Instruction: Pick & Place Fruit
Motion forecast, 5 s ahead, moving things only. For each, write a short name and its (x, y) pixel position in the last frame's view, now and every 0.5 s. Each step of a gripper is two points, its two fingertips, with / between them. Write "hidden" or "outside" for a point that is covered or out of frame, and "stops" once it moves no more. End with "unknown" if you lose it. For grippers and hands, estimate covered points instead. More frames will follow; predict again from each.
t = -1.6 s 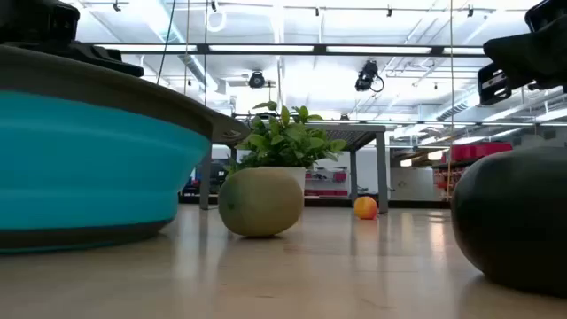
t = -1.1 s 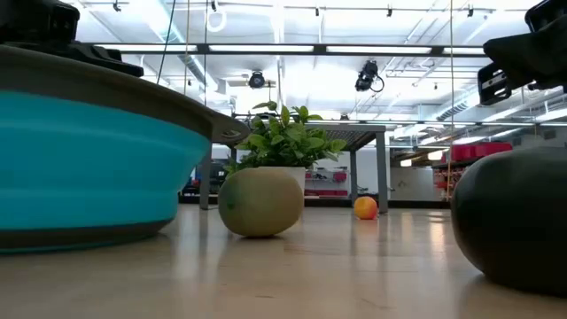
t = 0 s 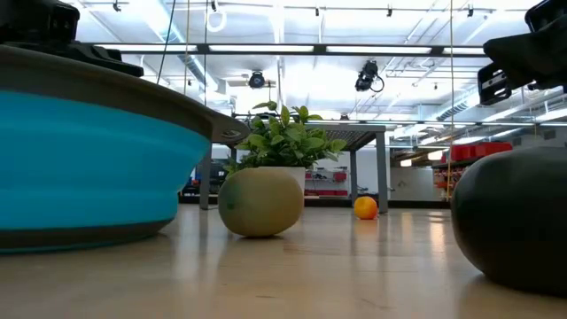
robot's left gripper: (143, 74)/(142, 75) (143, 74)/(142, 75) (143, 74)/(142, 75) (143, 74)/(142, 75) (143, 74)/(142, 74) (134, 39)/(133, 38) (131, 5)/(130, 3) (163, 53)/(160, 47) (166, 68)/(157, 44) (136, 128)/(130, 114) (108, 153)/(102, 144)
robot's right gripper: (486, 48)/(485, 49) (486, 48)/(485, 49) (486, 48)/(485, 49) (486, 48)/(485, 49) (486, 46)/(485, 47) (487, 41)/(485, 42) (473, 41)/(472, 42) (446, 51)/(445, 51) (438, 71)/(437, 72) stops

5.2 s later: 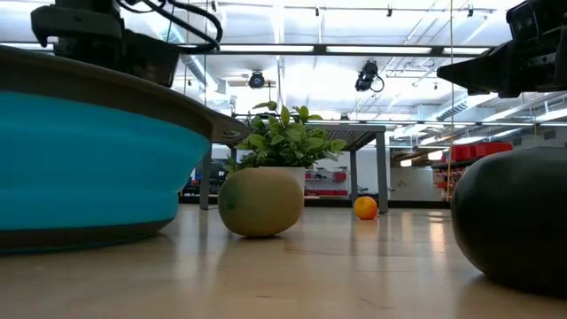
teal collapsible colander: (90, 149) (95, 139) (130, 122) (185, 101) (240, 80) (270, 77) (283, 86) (277, 100) stops
robot's left gripper: (106, 163)/(100, 153) (88, 179)/(85, 175) (85, 170)/(84, 169) (142, 96)/(142, 95) (222, 63)/(223, 62) (242, 76)/(243, 75) (248, 87)/(249, 86) (241, 99)/(243, 98) (240, 101)/(244, 99) (232, 98)/(242, 94) (261, 47)/(262, 42)

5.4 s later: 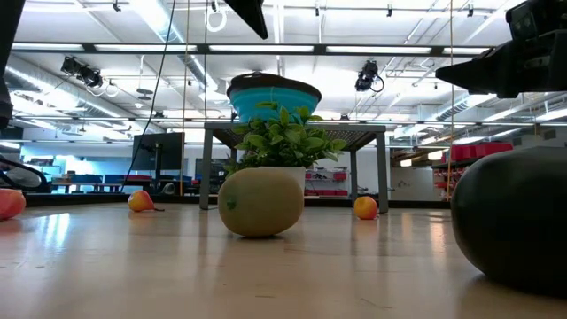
teal collapsible colander: (274, 98) (274, 98) (274, 98) (274, 98) (274, 98) (275, 98) (272, 98) (267, 97) (259, 97) stops
robot's left gripper: (266, 40)/(263, 36) (285, 57)/(294, 49) (287, 82)/(298, 81) (290, 82)/(300, 80) (291, 81)/(301, 76) (287, 101)/(296, 101) (287, 101)/(293, 102) (282, 104)/(283, 104) (275, 102)/(275, 102) (269, 103)/(269, 103) (271, 103)/(272, 104)

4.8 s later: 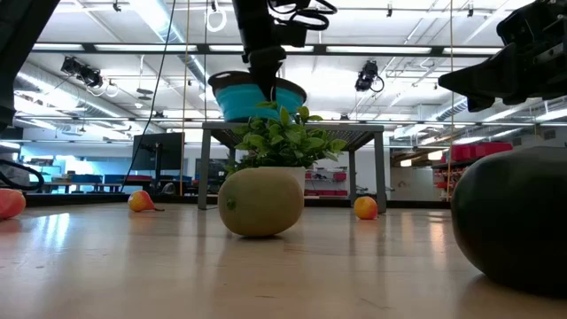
robot's left gripper: (271, 103)/(272, 104) (270, 102)/(272, 104) (272, 88)/(277, 90) (255, 36)/(262, 32) (229, 37)/(234, 25) (177, 114)/(185, 103) (148, 165)/(163, 161) (140, 185)/(158, 183) (133, 206)/(150, 201) (136, 207)/(151, 207) (137, 211)/(150, 212)
robot's right gripper: (439, 82)/(438, 83) (439, 82)/(438, 82) (439, 82)/(438, 83) (440, 85)/(439, 85) (445, 80)/(445, 81) (442, 73)/(441, 73) (436, 70)/(436, 70) (436, 68)/(435, 68) (433, 71)/(433, 71) stops

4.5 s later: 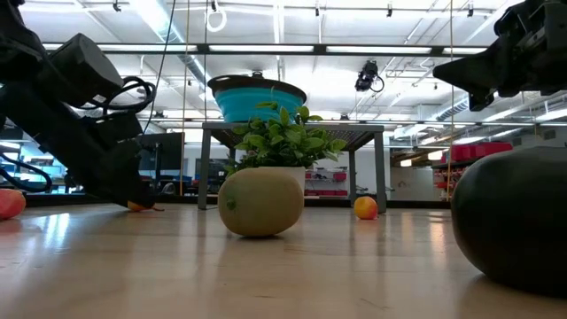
red-yellow pear: (140, 202) (146, 196) (151, 189) (216, 105) (245, 64) hidden hidden hidden hidden hidden hidden
robot's left gripper: (136, 207)/(151, 207) (137, 211)/(150, 212) (141, 210)/(148, 210) (231, 112)/(237, 107) (259, 49)/(266, 45) (251, 73)/(262, 67) (254, 47)/(264, 36) (198, 80)/(201, 66) (101, 117)/(96, 103) (32, 167)/(42, 160) outside/(15, 184)
robot's right gripper: (433, 73)/(433, 73) (433, 73)/(433, 74) (433, 84)/(432, 85) (432, 84)/(432, 84) (432, 84)/(432, 84) (432, 85)/(431, 85) (433, 83)/(433, 83) (433, 83)/(433, 83) (433, 83)/(433, 83) (433, 84)/(433, 85) (432, 78)/(432, 79)

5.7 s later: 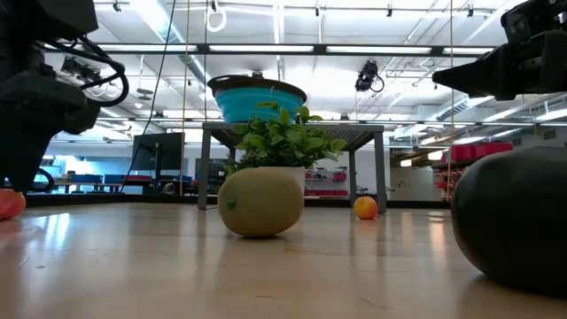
red pomegranate: (8, 204) (18, 196) (27, 189) (93, 149) (197, 88) (231, 72) (252, 63) hidden hidden hidden hidden
robot's left gripper: outside/(22, 189) outside/(0, 217) outside (74, 167)/(81, 161) (231, 57)/(237, 51) (253, 52)/(260, 50) (255, 70)/(264, 68) (252, 66)/(266, 61) (259, 47)/(266, 33) (219, 67)/(224, 52) (196, 96)/(201, 84)
robot's right gripper: (432, 78)/(432, 78) (432, 77)/(432, 77) (432, 76)/(432, 76) (432, 75)/(432, 75) (432, 70)/(432, 70) (431, 71)/(431, 71) (431, 73)/(431, 74) (431, 73)/(431, 74) (431, 74)/(430, 74) (433, 69)/(432, 69) (411, 97)/(411, 97)

